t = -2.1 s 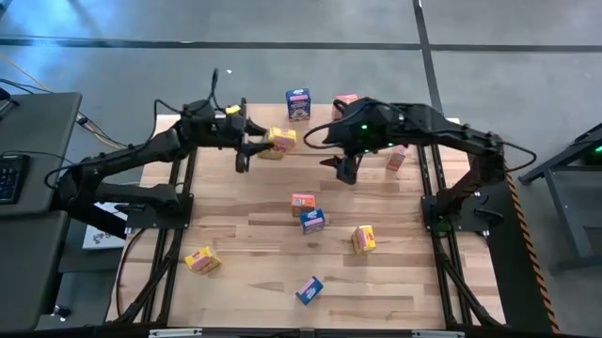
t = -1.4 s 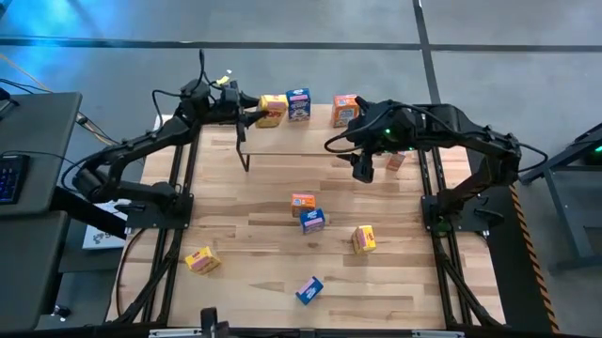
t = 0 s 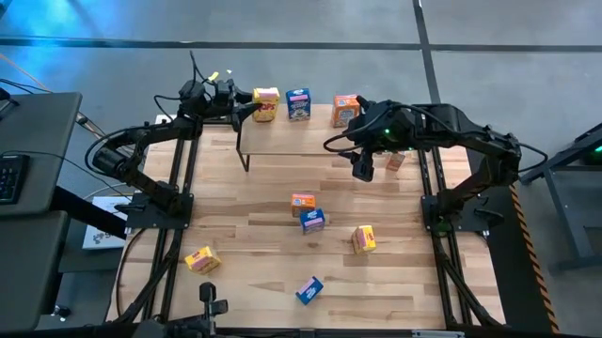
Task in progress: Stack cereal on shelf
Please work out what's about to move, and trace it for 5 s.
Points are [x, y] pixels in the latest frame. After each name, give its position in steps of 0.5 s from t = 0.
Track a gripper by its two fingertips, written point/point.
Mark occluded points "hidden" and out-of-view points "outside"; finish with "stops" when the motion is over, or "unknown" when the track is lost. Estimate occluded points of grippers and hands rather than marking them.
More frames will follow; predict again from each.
robot's left gripper: [261, 97]/[262, 105] [262, 98]/[263, 106] [261, 97]/[263, 104] [263, 96]/[264, 103] [266, 98]/[266, 105] [266, 99]/[266, 106] [266, 99]/[266, 106] [263, 96]/[264, 105] [262, 95]/[262, 104] [257, 88]/[257, 99] [249, 93]/[246, 106]
robot's right gripper: [339, 154]/[344, 134] [339, 153]/[344, 134] [339, 153]/[343, 134] [337, 152]/[341, 133] [337, 152]/[341, 133] [337, 152]/[341, 133] [337, 152]/[341, 133] [337, 152]/[341, 133] [337, 152]/[341, 133] [337, 152]/[341, 133] [328, 148]/[332, 128]

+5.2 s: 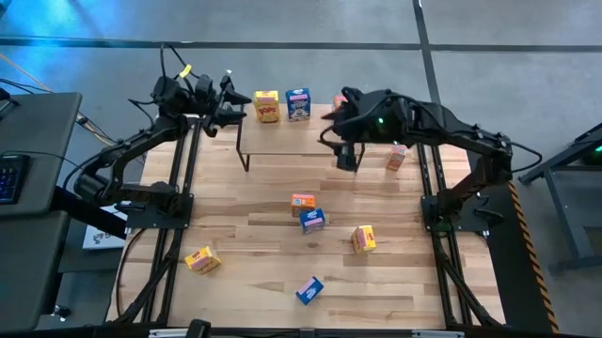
robot's right gripper: [319, 139]/[322, 118] [305, 110]/[307, 90] [303, 98]/[305, 81] [301, 102]/[303, 86] [301, 101]/[303, 87] [303, 102]/[305, 87] [302, 102]/[304, 88] [303, 102]/[305, 91] [307, 101]/[309, 91] [309, 104]/[312, 94] [311, 106]/[315, 96]

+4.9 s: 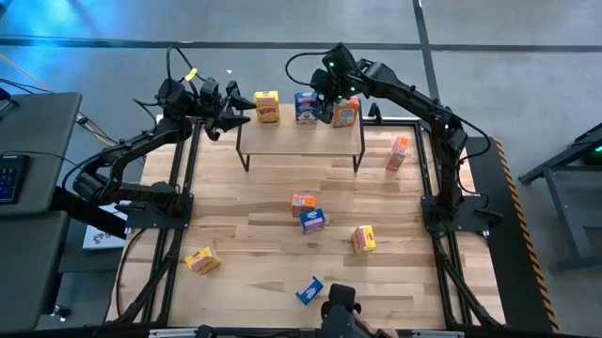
robot's right gripper: [311, 106]/[314, 96] [312, 106]/[315, 97] [312, 107]/[316, 97] [313, 110]/[318, 97] [313, 107]/[319, 93] [315, 107]/[321, 92] [322, 102]/[328, 86] [340, 123]/[345, 107] [357, 139]/[364, 123] [372, 125]/[385, 111] [393, 127]/[411, 119]

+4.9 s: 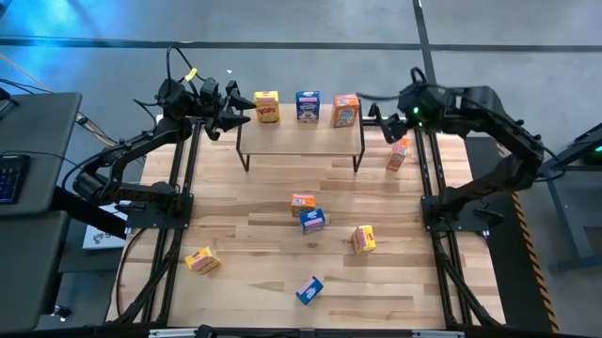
orange cereal box: [397, 154] [397, 154] [397, 154] [397, 154] [397, 154] [397, 154] [397, 153] [396, 144] [393, 117] [390, 100] [377, 106]
robot's left gripper: [256, 107]/[250, 119] [256, 107]/[250, 119] [256, 106]/[251, 118] [256, 103]/[251, 115] [256, 103]/[251, 115] [256, 99]/[252, 111] [256, 98]/[252, 110] [256, 98]/[252, 110] [257, 99]/[253, 111] [266, 116]/[260, 128] [271, 127]/[263, 140]
robot's right gripper: [388, 120]/[405, 112] [401, 139]/[419, 138] [395, 148]/[412, 149] [391, 149]/[408, 152] [390, 153]/[406, 156] [391, 154]/[405, 157] [393, 154]/[403, 156] [388, 147]/[398, 147] [388, 125]/[400, 123] [390, 108]/[402, 103] [372, 120]/[380, 109]

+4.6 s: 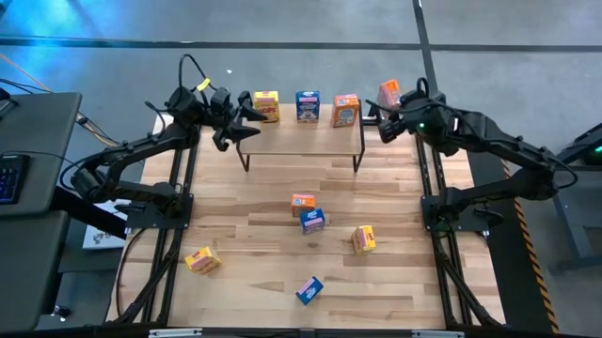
orange cereal box: [389, 98] [374, 108] [358, 117] [352, 122] [346, 127] stops
robot's right gripper: [388, 109]/[399, 103] [370, 123]/[376, 112] [366, 125]/[370, 113] [358, 129]/[359, 118] [353, 133]/[352, 123] [353, 130]/[353, 120] [353, 128]/[353, 117] [353, 128]/[353, 116] [355, 126]/[355, 113] [364, 123]/[366, 110] [359, 144]/[362, 133]

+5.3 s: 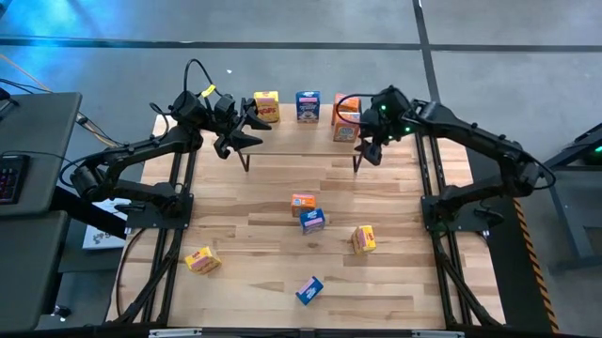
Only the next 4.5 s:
robot's right gripper: [354, 149]/[358, 138] [349, 145]/[353, 134] [348, 152]/[352, 141] [336, 151]/[340, 139] [331, 142]/[337, 131] [329, 144]/[335, 133] [325, 144]/[331, 132] [335, 147]/[340, 134] [355, 147]/[361, 134] [362, 152]/[369, 139]

